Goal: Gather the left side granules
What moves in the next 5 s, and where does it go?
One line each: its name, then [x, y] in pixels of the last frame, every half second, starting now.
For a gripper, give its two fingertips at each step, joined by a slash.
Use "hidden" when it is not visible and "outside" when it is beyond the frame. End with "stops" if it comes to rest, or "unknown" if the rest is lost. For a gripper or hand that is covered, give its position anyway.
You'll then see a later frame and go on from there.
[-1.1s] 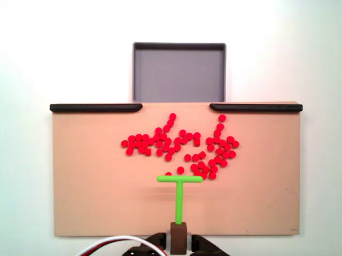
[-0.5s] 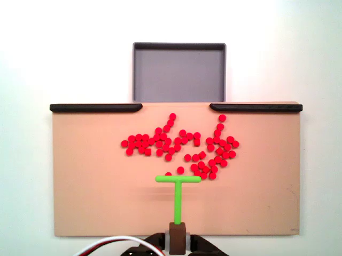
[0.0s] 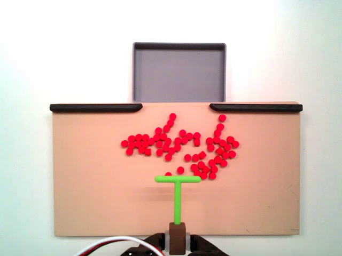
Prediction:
green T-shaped pusher with brown handle: [177, 211] [178, 211] [174, 212] [162, 212] [147, 210] [131, 206] [117, 197] [105, 184] [93, 170] [84, 158] [88, 152]
black robot gripper: [167, 233]/[188, 234] [168, 233]/[188, 234] [161, 232]/[182, 235] [145, 231]/[165, 237] [125, 225]/[142, 236] [101, 215]/[114, 232] [84, 203]/[93, 221] [73, 186]/[79, 204] [63, 168]/[67, 186] [56, 152]/[58, 170] [61, 146]/[64, 163]

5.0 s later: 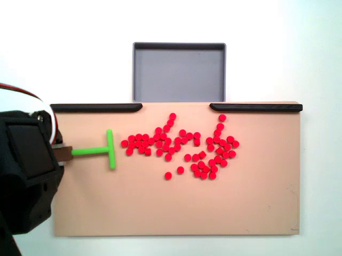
green T-shaped pusher with brown handle: [88, 152] [92, 149] [99, 146] [107, 144] [120, 141] [124, 140] [111, 142] [108, 185] [156, 207] [180, 207] [179, 205]
cluster of red granules: [151, 143] [151, 143] [152, 143] [154, 143] [158, 142] stops
black robot gripper: [61, 146]/[64, 163] [67, 142]/[69, 160] [74, 140]/[76, 157] [83, 137]/[85, 154] [98, 134]/[100, 151] [102, 133]/[104, 150] [86, 136]/[89, 154] [78, 187]/[87, 207] [134, 223]/[154, 235] [165, 228]/[188, 233] [168, 226]/[191, 228]

